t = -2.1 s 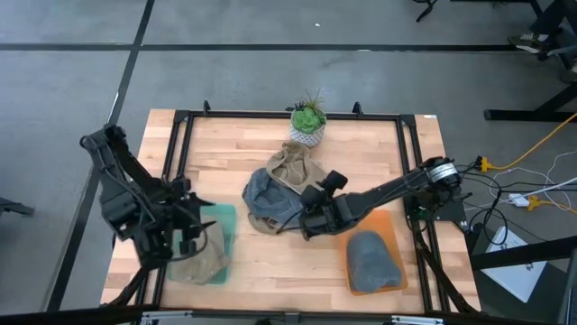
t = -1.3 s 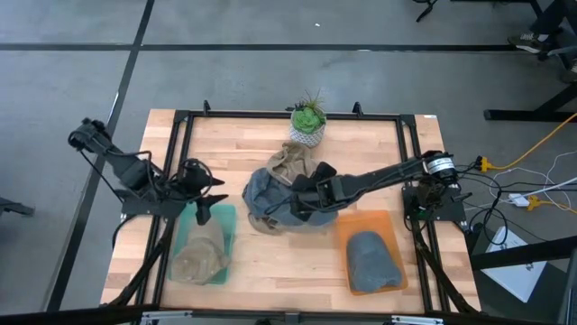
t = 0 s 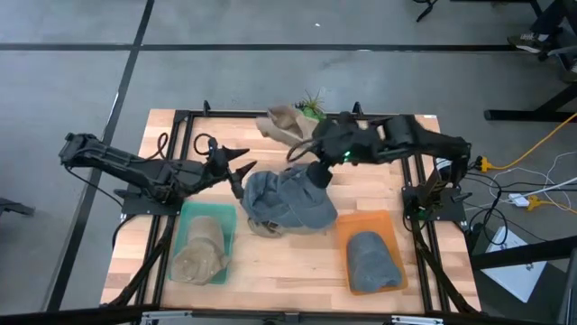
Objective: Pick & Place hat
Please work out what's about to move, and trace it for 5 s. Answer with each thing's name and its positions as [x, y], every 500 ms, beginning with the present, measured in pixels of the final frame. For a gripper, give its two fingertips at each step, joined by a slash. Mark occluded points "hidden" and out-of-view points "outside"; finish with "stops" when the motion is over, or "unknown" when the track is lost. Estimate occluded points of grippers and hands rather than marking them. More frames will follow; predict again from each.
beige cap: [289, 128] [280, 135] [277, 144] [277, 154] [274, 173] [263, 195] [253, 205] [253, 193] [261, 191] [268, 175] [268, 169]
robot's left gripper: [250, 150]/[257, 161] [255, 138]/[265, 153] [262, 137]/[270, 154] [263, 164]/[264, 165] [245, 198]/[245, 198] [238, 199]/[238, 199] [240, 192]/[240, 192] [243, 177]/[243, 177] [254, 168]/[254, 168] [261, 159]/[261, 159] [262, 158]/[262, 158]
robot's right gripper: [308, 148]/[309, 147] [301, 150]/[302, 149] [298, 162]/[299, 161] [303, 165]/[303, 164] [304, 174]/[305, 173] [295, 182]/[298, 171] [288, 192]/[290, 175] [297, 196]/[301, 180] [277, 203]/[284, 187] [262, 193]/[271, 178] [264, 176]/[274, 163]

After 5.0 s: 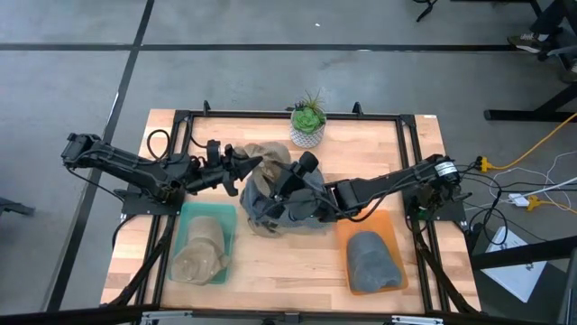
beige cap: [268, 169] [269, 172] [264, 179] [264, 185] [264, 190] [265, 190] [266, 190] [252, 202] [234, 216] [222, 226] [213, 236]
robot's left gripper: [262, 158]/[262, 158] [264, 164]/[264, 165] [263, 186]/[262, 192] [255, 210]/[251, 217] [255, 185]/[253, 194] [269, 175]/[268, 188] [271, 174]/[270, 181] [256, 177]/[256, 178] [231, 195]/[230, 196] [206, 202]/[206, 203] [202, 212]/[202, 213]
robot's right gripper: [264, 176]/[274, 163] [272, 170]/[273, 169] [276, 168]/[276, 168] [278, 170]/[278, 170] [276, 178]/[276, 178] [275, 181]/[275, 181] [274, 182]/[275, 181] [286, 202]/[289, 191] [310, 205]/[316, 195] stops

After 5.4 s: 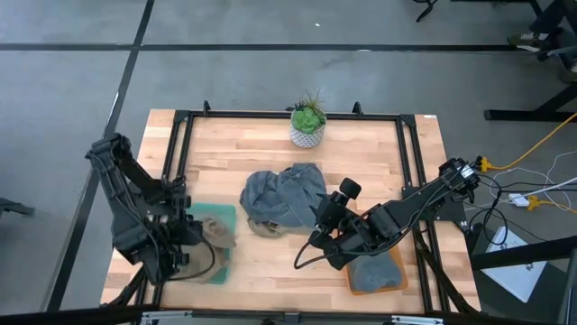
robot's left gripper: [202, 223]/[202, 224] [195, 241]/[195, 242] [195, 253]/[195, 257] [196, 256]/[196, 270] [221, 229]/[220, 243] [243, 225]/[243, 226] [235, 249]/[235, 249] [215, 259]/[215, 259] [212, 260]/[212, 260] [215, 257]/[215, 258] [244, 225]/[243, 226]
robot's right gripper: [310, 205]/[316, 194] [309, 205]/[315, 194] [309, 204]/[315, 194] [309, 204]/[315, 194] [313, 202]/[319, 192] [314, 202]/[320, 192] [314, 204]/[320, 194] [315, 205]/[320, 195] [315, 209]/[320, 198] [316, 210]/[321, 199] [338, 209]/[344, 199]

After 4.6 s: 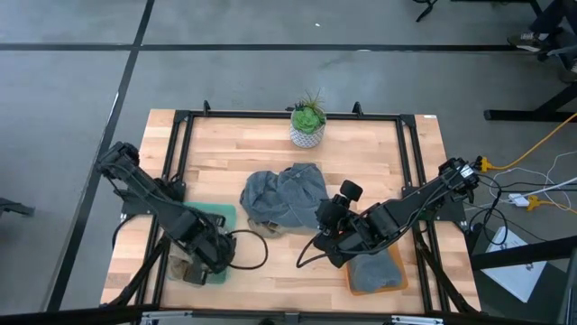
robot's left gripper: [213, 256]/[213, 256] [247, 220]/[247, 220] [281, 210]/[281, 210] [306, 126]/[306, 126] [303, 109]/[303, 110] [304, 114]/[305, 115] [305, 118]/[305, 118] [307, 125]/[307, 125] [302, 147]/[302, 147] [304, 164]/[304, 164] [280, 187]/[280, 187]
robot's right gripper: [316, 211]/[321, 201] [340, 214]/[345, 204] [356, 225]/[362, 215] [361, 190]/[368, 182] [344, 172]/[352, 163] [334, 170]/[341, 162] [325, 172]/[328, 163] [325, 171]/[325, 161] [325, 174]/[324, 165] [310, 178]/[311, 169] [284, 192]/[288, 184]

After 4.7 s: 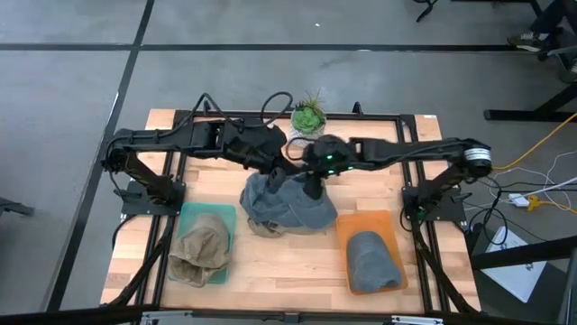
crumpled blue cap: [305, 196] [305, 196] [305, 196] [305, 196] [305, 196] [305, 196] [305, 196] [306, 197] [317, 196] [322, 194] [318, 198]
crumpled blue cap: [271, 199] [271, 199] [271, 199] [271, 199] [271, 199] [271, 199] [271, 199] [271, 200] [277, 203] [284, 205] [285, 205]
khaki cap: [285, 217] [285, 217] [285, 217] [285, 217] [285, 217] [285, 217] [285, 217] [286, 218] [295, 220] stops
robot's left gripper: [299, 171]/[299, 171] [274, 195]/[274, 195] [254, 188]/[254, 188] [256, 194]/[256, 194] [251, 207]/[251, 207] [250, 207]/[250, 208] [246, 206]/[246, 206] [244, 209]/[244, 209] [243, 208]/[243, 208] [263, 214]/[263, 214] [280, 211]/[280, 211]
robot's right gripper: [295, 179]/[297, 170] [280, 201]/[284, 192] [280, 205]/[285, 195] [286, 201]/[291, 193] [291, 198]/[296, 190] [290, 200]/[300, 188] [290, 203]/[297, 191] [290, 204]/[293, 199] [311, 198]/[311, 198] [321, 189]/[321, 189] [322, 190]/[323, 190]

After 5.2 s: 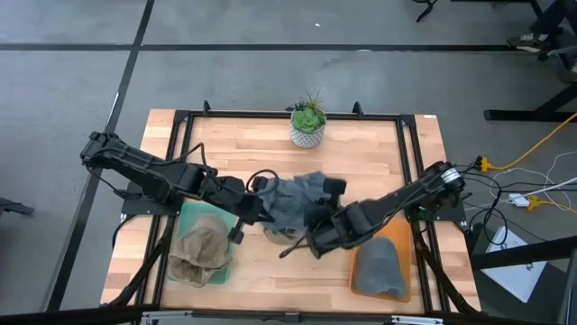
crumpled blue cap: [315, 201] [309, 216] [308, 219] [310, 221] [302, 209] [292, 197] [292, 197] [293, 198] [291, 194] [285, 188] [277, 181]
crumpled blue cap: [285, 205] [283, 209] [281, 210] [279, 209] [274, 203] [262, 193] [260, 192] [260, 192] [258, 190] [253, 185] [246, 180]
khaki cap: [299, 221] [298, 221] [298, 221] [297, 219] [290, 210] [281, 201] [279, 199] [279, 199] [277, 197] [274, 192] [269, 186]
robot's left gripper: [274, 221]/[274, 221] [273, 221]/[273, 221] [276, 211]/[276, 211] [272, 211]/[272, 211] [272, 210]/[272, 210] [271, 209]/[271, 210] [265, 210]/[265, 210] stops
robot's right gripper: [315, 202]/[316, 201] [295, 236]/[296, 234] [300, 263]/[307, 255] [319, 273]/[329, 268] [319, 241]/[329, 235] [299, 215]/[307, 207] [304, 231]/[314, 226] [306, 234]/[316, 230] [305, 228]/[314, 224] [299, 218]/[309, 214] [291, 209]/[300, 205]

